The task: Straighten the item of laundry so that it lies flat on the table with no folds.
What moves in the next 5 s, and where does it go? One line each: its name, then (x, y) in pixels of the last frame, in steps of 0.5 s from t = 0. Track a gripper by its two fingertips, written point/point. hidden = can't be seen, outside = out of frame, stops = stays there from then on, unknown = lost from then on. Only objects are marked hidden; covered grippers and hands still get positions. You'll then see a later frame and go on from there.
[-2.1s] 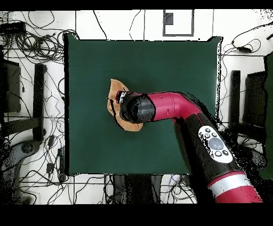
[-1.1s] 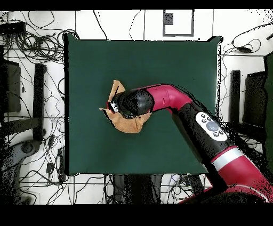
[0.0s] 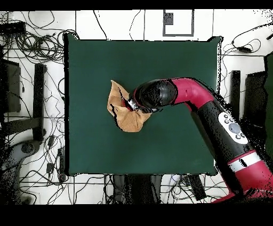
tan towel: (127, 108) (128, 108) (128, 106) (131, 101) (136, 93) (142, 90) (146, 89) (148, 91) (149, 97) (153, 102) (161, 107)
gripper: (129, 101)/(129, 101) (133, 99)/(133, 99) (136, 98)/(136, 98) (145, 92)/(145, 92) (153, 84)/(153, 84) (161, 84)/(161, 84) (167, 87)/(167, 87) (164, 96)/(164, 96) (156, 110)/(156, 110) (160, 122)/(160, 122) (175, 125)/(175, 125)

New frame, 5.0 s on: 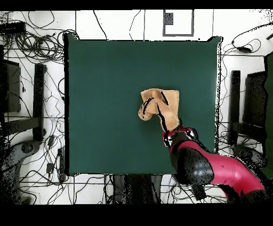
tan towel: (161, 107) (168, 108) (165, 107) (164, 107) (168, 109) (169, 109) (170, 107) (170, 106) (172, 106) (174, 105) (175, 105)
gripper: (175, 125)/(175, 125) (183, 127)/(183, 127) (171, 125)/(171, 125) (168, 124)/(168, 124) (183, 131)/(183, 131) (186, 131)/(186, 131) (183, 125)/(183, 125) (186, 123)/(186, 123) (193, 120)/(193, 120) (197, 118)/(197, 118) (202, 114)/(202, 114)

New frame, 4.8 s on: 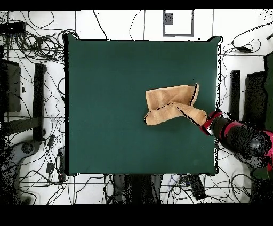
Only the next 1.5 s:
gripper: (200, 116)/(200, 116) (205, 110)/(205, 110) (206, 106)/(206, 106) (203, 105)/(203, 105)

